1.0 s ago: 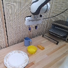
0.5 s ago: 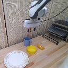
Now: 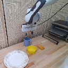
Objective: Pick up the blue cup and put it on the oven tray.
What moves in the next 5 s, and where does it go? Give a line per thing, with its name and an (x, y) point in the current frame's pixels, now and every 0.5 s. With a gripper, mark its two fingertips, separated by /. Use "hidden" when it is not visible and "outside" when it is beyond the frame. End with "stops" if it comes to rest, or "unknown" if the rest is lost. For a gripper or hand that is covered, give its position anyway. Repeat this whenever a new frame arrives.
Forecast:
blue cup: (27, 42) (27, 42) (27, 42) (27, 42) (25, 40) (26, 34) (30, 28) (35, 25) (40, 23) (42, 23) (47, 23)
gripper: (32, 34)/(27, 35) (31, 37)/(26, 39) (31, 40)/(26, 42) (30, 41)/(27, 42) (27, 41)/(27, 41) (27, 34)/(27, 34) (33, 28)/(32, 28) (38, 24)/(38, 24) (42, 23)/(42, 23) (45, 23)/(45, 23) (50, 22)/(50, 22)

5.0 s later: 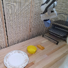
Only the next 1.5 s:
blue cup: (47, 23) (51, 25) (54, 26) (55, 28)
gripper: (50, 22)/(50, 22) (56, 23)/(56, 23) (58, 26)/(57, 26) (59, 27)/(58, 27)

